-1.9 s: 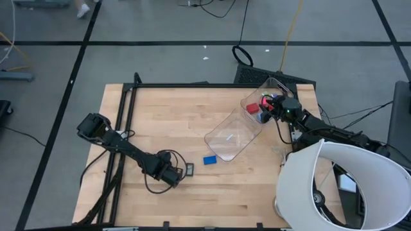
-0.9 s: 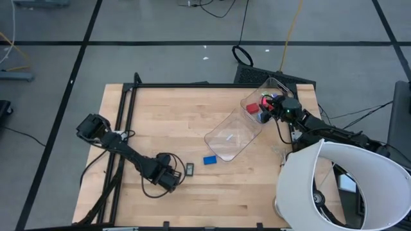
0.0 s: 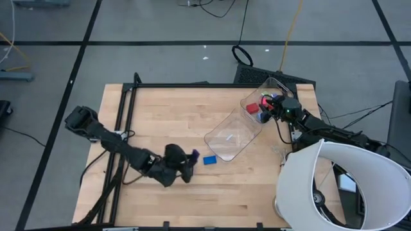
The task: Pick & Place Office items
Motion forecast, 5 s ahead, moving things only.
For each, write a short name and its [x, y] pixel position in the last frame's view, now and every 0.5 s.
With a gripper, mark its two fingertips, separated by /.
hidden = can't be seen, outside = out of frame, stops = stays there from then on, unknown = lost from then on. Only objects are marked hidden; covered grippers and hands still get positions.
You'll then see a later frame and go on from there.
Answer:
dark blue rectangular block: [195, 155] [211, 146] [217, 132] [223, 129] hidden hidden [231, 141] stops
robot's left gripper: [193, 156]/[196, 160] [211, 145]/[214, 152] [215, 130]/[218, 136] [224, 131]/[227, 136] [224, 137]/[228, 142] [226, 136]/[231, 142] [228, 134]/[232, 141] [219, 173]/[220, 185] [207, 202]/[207, 213] [196, 190]/[200, 198] [191, 188]/[197, 194]

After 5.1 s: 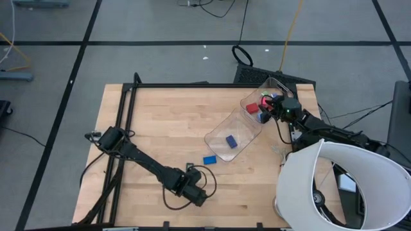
robot's left gripper: [190, 188]/[197, 193] [181, 181]/[191, 187] [185, 174]/[197, 178] [183, 171]/[194, 174] [182, 169]/[194, 173] [183, 168]/[192, 174] [175, 163]/[183, 167] [171, 152]/[179, 156] [185, 152]/[192, 157] [186, 165]/[192, 170] [184, 161]/[192, 169]

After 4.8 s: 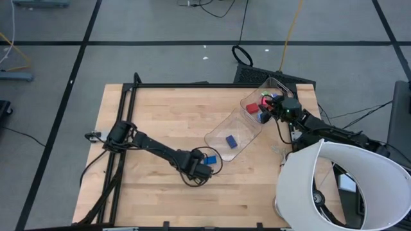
robot's left gripper: [184, 163]/[191, 170] [184, 160]/[193, 169] [182, 169]/[190, 180] [187, 169]/[184, 182] [191, 161]/[186, 173] [190, 164]/[184, 175] [190, 166]/[184, 177] [189, 168]/[186, 175] [190, 166]/[192, 173] [194, 162]/[196, 168] [204, 158]/[207, 165]

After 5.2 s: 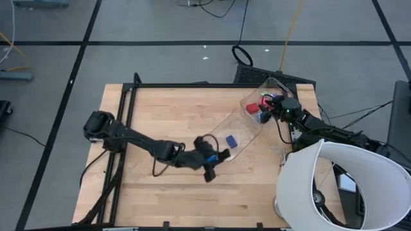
black rectangular block: [224, 155] [226, 132] [227, 131] [226, 135] hidden [220, 143] stops
robot's left gripper: [219, 154]/[222, 161] [225, 131]/[228, 136] [222, 133]/[226, 138] [222, 136]/[226, 141] [221, 137]/[225, 143] [221, 138]/[226, 144] [222, 155]/[224, 164] [214, 164]/[217, 174] [212, 165]/[216, 173] [209, 162]/[213, 170] [206, 156]/[211, 164]

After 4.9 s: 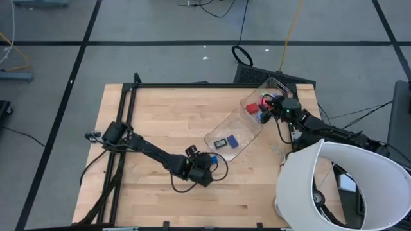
bright blue rectangular block: [211, 161] [211, 161] [211, 161] [211, 163] [212, 166] [217, 159] [224, 145] [225, 138] [227, 141] [227, 146] [227, 154]
robot's left gripper: [206, 156]/[210, 164] [205, 157]/[210, 165] [206, 158]/[211, 168] [208, 161]/[211, 166] [208, 165]/[211, 171] [215, 162]/[218, 169] [223, 141]/[226, 148] [223, 136]/[226, 142] [223, 139]/[226, 145] [223, 138]/[226, 145] [223, 144]/[225, 148]

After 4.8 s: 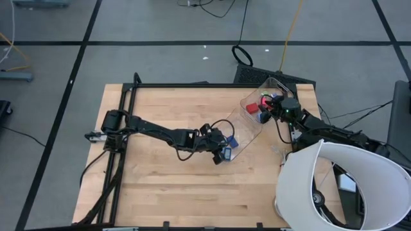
robot's left gripper: [223, 139]/[226, 144] [223, 153]/[224, 158] [207, 149]/[207, 154] [212, 158]/[211, 164] [196, 152]/[195, 158] [170, 140]/[169, 146] [152, 133]/[150, 139] [151, 131]/[149, 137] [155, 136]/[154, 141] [159, 130]/[159, 136] [160, 135]/[159, 141]

